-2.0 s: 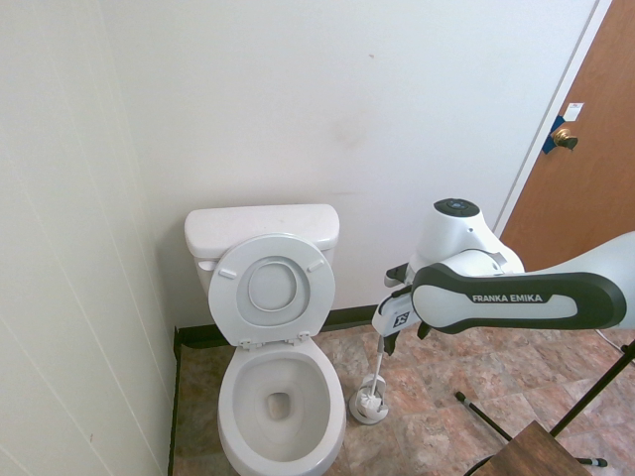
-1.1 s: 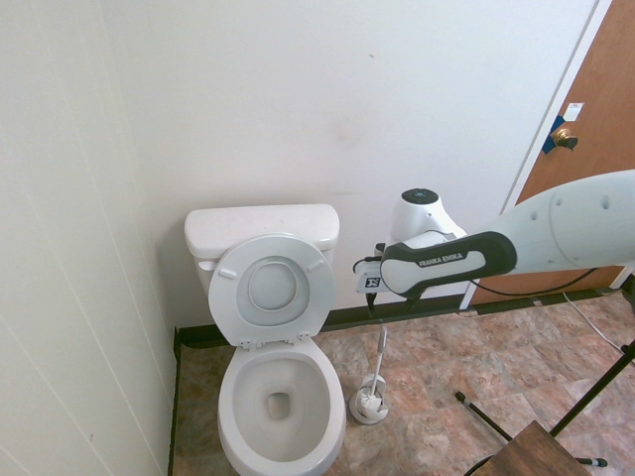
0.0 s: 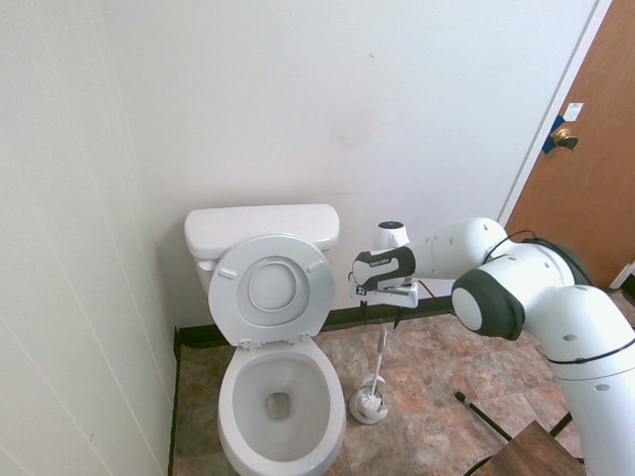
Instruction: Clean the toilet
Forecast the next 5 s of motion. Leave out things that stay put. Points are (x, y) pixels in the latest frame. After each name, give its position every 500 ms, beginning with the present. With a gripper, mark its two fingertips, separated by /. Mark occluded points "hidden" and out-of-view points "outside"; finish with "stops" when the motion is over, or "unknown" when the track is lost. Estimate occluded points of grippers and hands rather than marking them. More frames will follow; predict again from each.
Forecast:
white toilet brush: (374, 379) (374, 379) (374, 379) (374, 379) (374, 379) (375, 377) (376, 374) (380, 369) (388, 358) (390, 343) (379, 337)
black two-finger gripper: (365, 325)/(394, 328) (365, 332)/(391, 337) (367, 335)/(392, 341) (369, 338)/(390, 343) (374, 342)/(386, 344) (377, 340)/(386, 341) (379, 337)/(386, 338) (383, 330)/(390, 331) (395, 319)/(402, 320) (401, 307)/(408, 309) (393, 302)/(401, 304)

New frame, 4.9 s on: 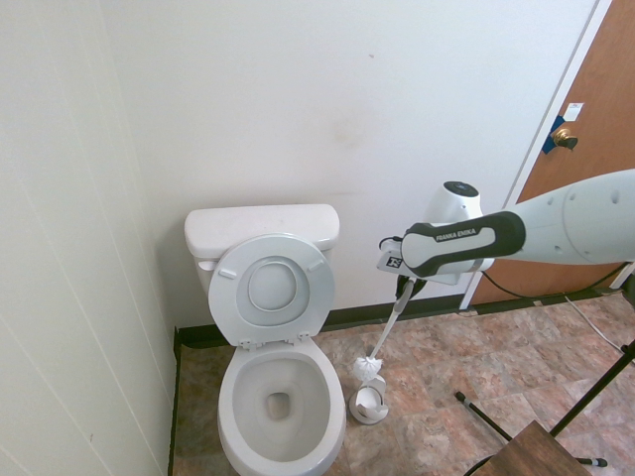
white toilet brush: (384, 334) (344, 353) (303, 371) (283, 371) (271, 383) (276, 387) (290, 382) (285, 375) (289, 368) (325, 342) (353, 341)
black two-finger gripper: (398, 299)/(406, 301) (359, 322)/(367, 324) (313, 345)/(320, 347) (287, 352)/(295, 354) (271, 372)/(279, 374) (275, 378)/(283, 380) (291, 371)/(299, 373) (286, 363)/(294, 365) (289, 353)/(297, 355) (329, 325)/(337, 327) (357, 321)/(365, 323)

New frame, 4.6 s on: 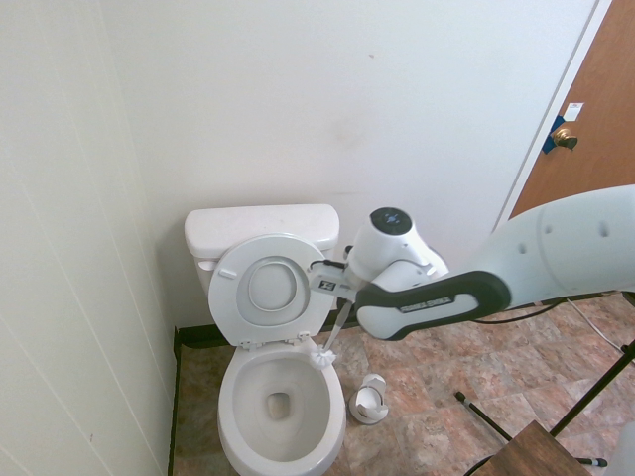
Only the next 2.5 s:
white toilet brush: (332, 336) (359, 342) (385, 347) (385, 365) (379, 378) (376, 376)
black two-finger gripper: (338, 318)/(346, 320) (362, 321)/(370, 323) (385, 324)/(393, 326) (385, 335)/(393, 336) (378, 343)/(385, 344) (380, 340)/(387, 341)

